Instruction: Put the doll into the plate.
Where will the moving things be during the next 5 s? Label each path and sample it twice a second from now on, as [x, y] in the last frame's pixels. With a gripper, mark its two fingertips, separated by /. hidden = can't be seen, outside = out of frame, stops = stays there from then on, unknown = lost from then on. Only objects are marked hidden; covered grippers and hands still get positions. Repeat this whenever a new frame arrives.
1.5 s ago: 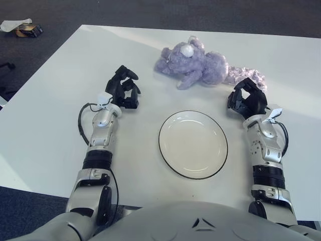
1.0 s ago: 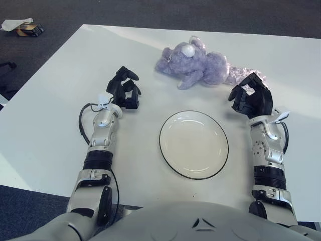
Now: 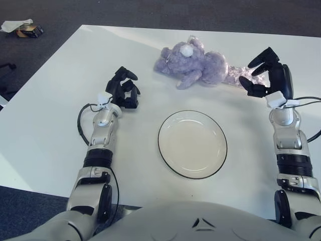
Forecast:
right gripper: [239, 77]/[248, 67] [237, 73]/[247, 53] [236, 68]/[245, 39] [231, 67]/[234, 40] [227, 66]/[225, 41] [223, 65]/[220, 42] [220, 63]/[217, 43] [218, 61]/[215, 43] [215, 60]/[214, 43] [214, 62]/[214, 47] [212, 63]/[213, 49]

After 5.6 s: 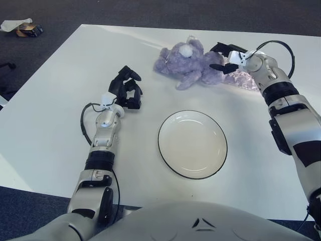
purple plush rabbit doll: [203, 66] [201, 68] [200, 69] [201, 69] [201, 68] [203, 68] [206, 68] [207, 68] [210, 67] [208, 60] [206, 58]
left gripper: [137, 88]/[141, 80] [137, 87]/[141, 79] [137, 87]/[141, 79] [137, 87]/[141, 80] [138, 87]/[142, 80] [138, 87]/[142, 79] [138, 87]/[142, 79] [138, 87]/[142, 79] [139, 87]/[143, 79] [138, 87]/[142, 79] [143, 84]/[144, 72]
right gripper: [209, 65]/[210, 51] [205, 68]/[206, 53] [204, 70]/[205, 55] [204, 72]/[207, 56] [204, 72]/[210, 55] [206, 74]/[212, 56] [209, 74]/[213, 57] [210, 74]/[215, 57] [211, 74]/[218, 55] [210, 71]/[220, 49] [208, 71]/[217, 47]

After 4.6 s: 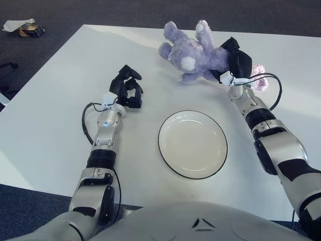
purple plush rabbit doll: [207, 59] [206, 57] [205, 56] [205, 55] [206, 55] [207, 55] [207, 50] [209, 45] [210, 42] [213, 40] [214, 38]
left gripper: [137, 87]/[141, 79] [144, 84]/[144, 70] [151, 81]/[147, 62] [157, 78]/[156, 47] [162, 76]/[165, 31] [168, 74]/[175, 15] [164, 80]/[175, 28] [166, 82]/[171, 33] [170, 80]/[166, 37] [177, 73]/[167, 35] [183, 67]/[167, 32]
right gripper: [210, 70]/[220, 48] [208, 71]/[216, 47] [206, 72]/[212, 45] [207, 71]/[209, 45] [208, 69]/[206, 46] [209, 68]/[204, 46] [209, 63]/[206, 39] [210, 59]/[208, 32] [209, 56]/[208, 28] [209, 54]/[209, 25] [209, 52]/[209, 23]

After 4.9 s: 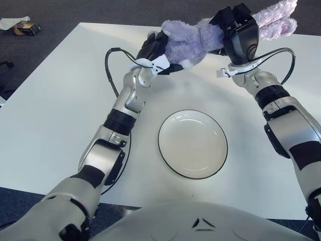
left gripper: [183, 67]/[168, 33] [184, 65]/[167, 30] [184, 65]/[169, 28] [182, 69]/[177, 25] [180, 74]/[185, 21] [178, 73]/[186, 19] [176, 71]/[184, 16] [175, 69]/[182, 17] [173, 65]/[180, 25] stops
right gripper: [209, 52]/[210, 23] [208, 53]/[209, 24] [208, 53]/[207, 26] [206, 55]/[206, 27] [204, 57]/[205, 29] [203, 57]/[205, 29] [202, 57]/[205, 29] [201, 57]/[204, 30] [199, 59]/[203, 32] [199, 59]/[201, 34] [197, 61]/[199, 37]

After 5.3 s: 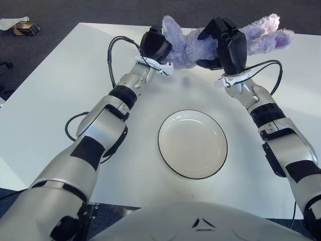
purple plush rabbit doll: [210, 46] [199, 57] [179, 51] [176, 47] [173, 44] [172, 42] [175, 44] [180, 48] [184, 52] [185, 54] [186, 54]
left gripper: [173, 64]/[177, 27] [171, 64]/[172, 33] [161, 67]/[161, 34] [157, 61]/[160, 31] [152, 56]/[159, 28] [150, 52]/[161, 27] [153, 53]/[165, 28] [155, 55]/[169, 30] [156, 56]/[172, 32] [157, 57]/[174, 34] [160, 58]/[177, 35]
right gripper: [196, 62]/[198, 39] [200, 66]/[201, 49] [215, 66]/[217, 56] [219, 62]/[223, 49] [222, 59]/[230, 43] [222, 54]/[231, 37] [219, 46]/[227, 31] [222, 39]/[226, 23] [225, 33]/[226, 17] [213, 48]/[212, 31] [212, 56]/[203, 41]

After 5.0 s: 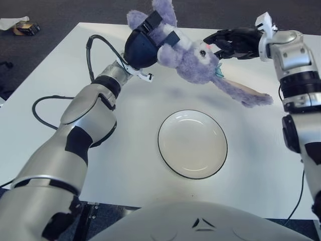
purple plush rabbit doll: [186, 54] [183, 51] [178, 48] [176, 52] [181, 53] [185, 53] [190, 52] [193, 52] [195, 51] [197, 48] [199, 47]
left gripper: [160, 58]/[177, 35] [163, 57]/[177, 30] [164, 57]/[175, 27] [166, 60]/[175, 32] [172, 60]/[181, 32] [175, 60]/[185, 31] [179, 60]/[190, 29] [183, 59]/[193, 28] [185, 57]/[195, 26] [187, 56]/[197, 24] [188, 54]/[199, 22]
right gripper: [212, 56]/[203, 41] [205, 63]/[201, 37] [204, 69]/[201, 35] [203, 68]/[200, 33] [204, 69]/[201, 34] [205, 67]/[205, 31] [205, 66]/[210, 27] [206, 64]/[215, 25] [207, 64]/[217, 28] [208, 65]/[218, 31] [205, 67]/[216, 32]

